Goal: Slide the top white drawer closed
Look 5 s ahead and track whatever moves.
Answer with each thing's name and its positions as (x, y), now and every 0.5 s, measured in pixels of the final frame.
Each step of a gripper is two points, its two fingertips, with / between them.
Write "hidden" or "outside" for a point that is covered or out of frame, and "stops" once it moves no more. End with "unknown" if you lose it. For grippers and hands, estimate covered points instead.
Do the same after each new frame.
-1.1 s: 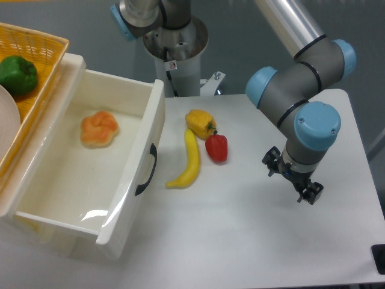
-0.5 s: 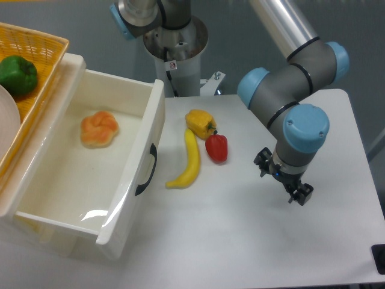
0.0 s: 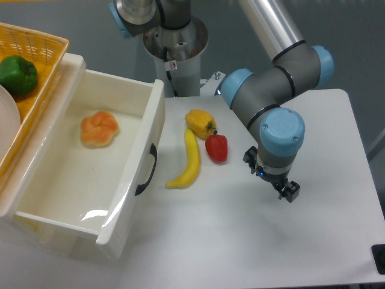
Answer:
white drawer with black handle: (91, 161) (91, 161) (91, 161) (91, 161) (91, 161) (91, 161) (91, 161) (89, 160) (84, 159) (77, 157) (70, 155)
orange knotted bread roll: (99, 129) (99, 129) (99, 129) (99, 129) (99, 129) (99, 129) (99, 129) (97, 128) (92, 127) (83, 125) (75, 123)
gripper: (281, 194)/(256, 170) (262, 205)/(238, 193) (228, 207)/(221, 204) (193, 201)/(193, 201) (173, 192)/(173, 192) (160, 189)/(160, 189) (155, 184)/(155, 184) (151, 179)/(151, 179) (146, 177)/(146, 177) (137, 173)/(137, 173) (126, 172)/(126, 172)

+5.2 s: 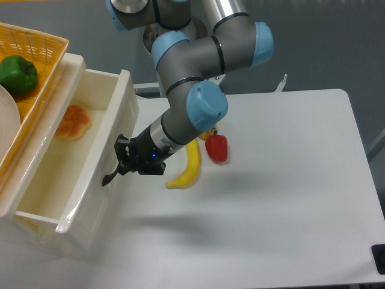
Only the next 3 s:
white drawer with black handle: (67, 154) (56, 151) (48, 149) (45, 148) (41, 148) stops
gripper: (121, 171)/(121, 171) (101, 166)/(101, 166) (88, 164)/(88, 164) (81, 162)/(81, 162) (108, 178)/(85, 163) (208, 190)/(172, 178) (306, 178)/(271, 166)

